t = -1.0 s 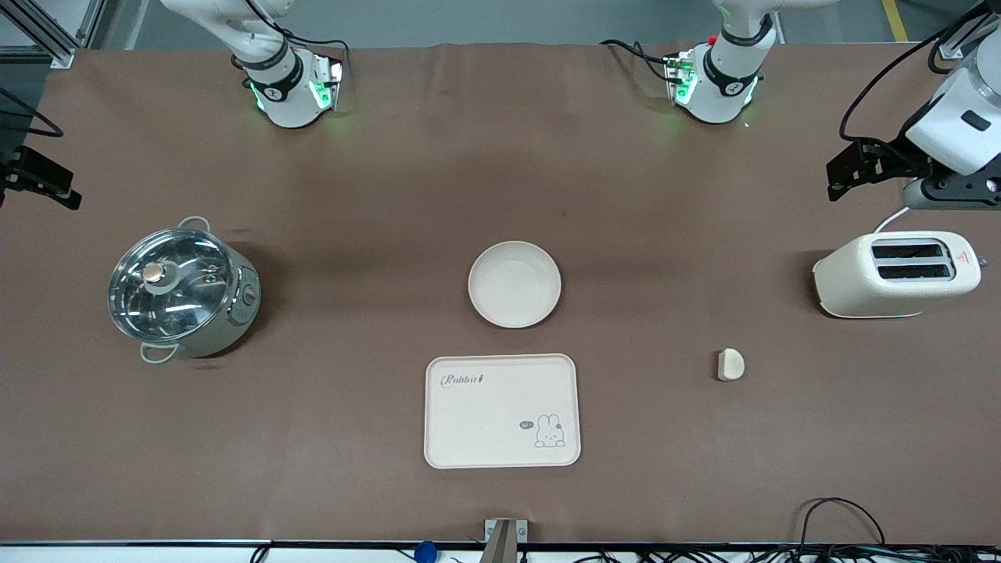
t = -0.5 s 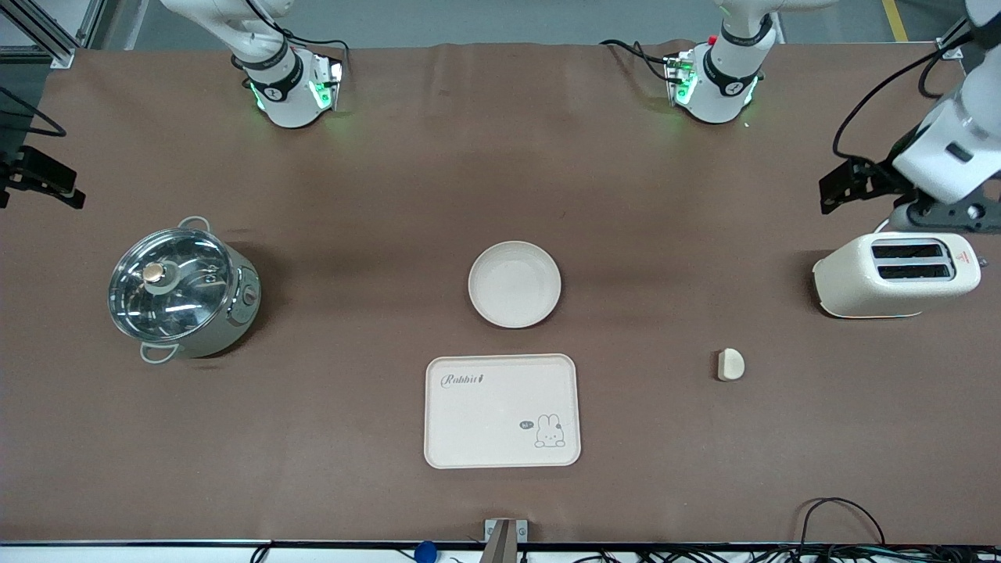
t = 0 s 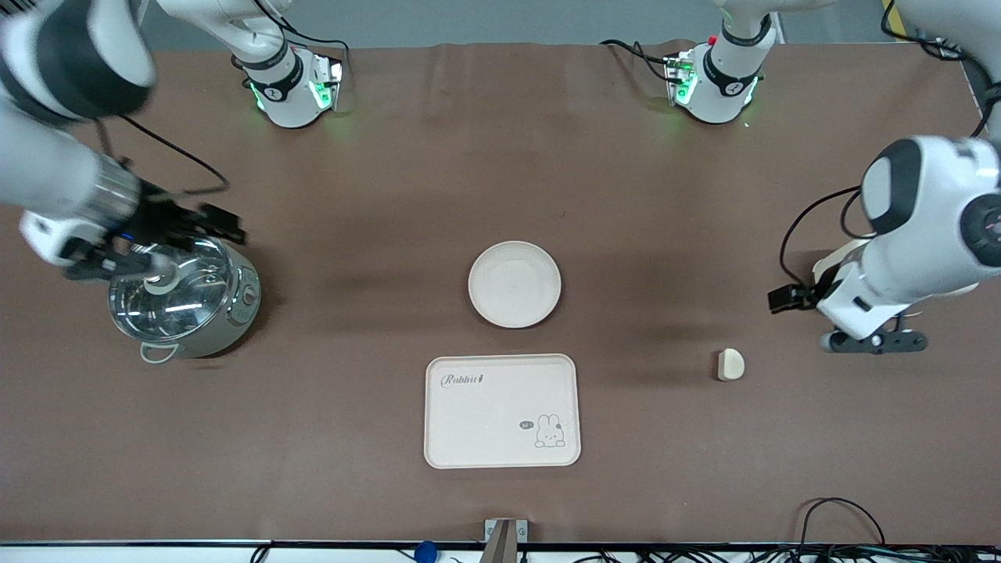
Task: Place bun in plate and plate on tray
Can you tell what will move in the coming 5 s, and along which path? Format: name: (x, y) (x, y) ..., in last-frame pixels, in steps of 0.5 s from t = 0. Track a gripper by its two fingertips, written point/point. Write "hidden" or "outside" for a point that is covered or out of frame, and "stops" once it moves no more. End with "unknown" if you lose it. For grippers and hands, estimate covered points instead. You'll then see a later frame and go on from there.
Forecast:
small white bun: (730, 364) (730, 364) (726, 367) (680, 355) (623, 333) hidden (521, 296) (515, 321) (512, 356) (509, 392) (506, 420)
round cream plate: (515, 285) (515, 285) (515, 285) (515, 285) (515, 285) (515, 285) (513, 292) (509, 314) (505, 349) (501, 385) (497, 413)
robot's left gripper: (775, 309)/(827, 308) (732, 348)/(776, 348) (712, 364)/(742, 364) (681, 354)/(695, 354) (567, 308)/(582, 305) (512, 285)/(532, 279) (513, 311)/(552, 297) (646, 338)/(696, 323) (778, 290)/(841, 282) (843, 207)/(912, 207) (838, 183)/(906, 184)
robot's right gripper: (193, 246)/(243, 240) (381, 279)/(423, 281) (430, 278)/(468, 281) (443, 282)/(479, 285) (452, 285)/(483, 287) (462, 287)/(480, 288) (471, 289)/(473, 289) (462, 306)/(464, 306) (451, 361)/(453, 362) (452, 399)/(453, 399) (452, 400)/(454, 401)

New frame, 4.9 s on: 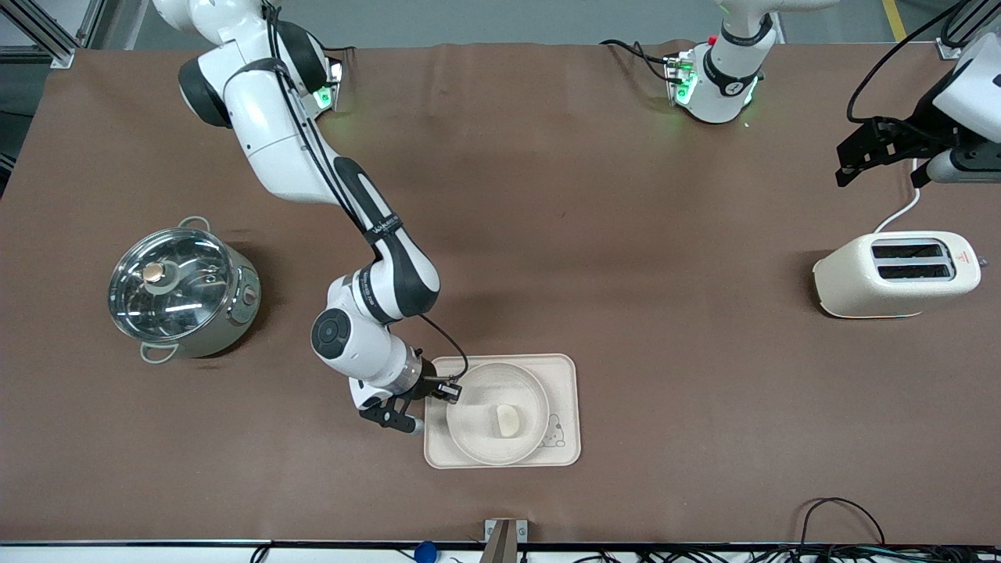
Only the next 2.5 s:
robot's left gripper: (841, 182)/(909, 183) (830, 184)/(897, 186) stops
robot's right gripper: (453, 400)/(454, 400) (452, 402)/(453, 402) (445, 401)/(464, 407) (371, 389)/(409, 402) (182, 320)/(234, 330) outside/(52, 220)

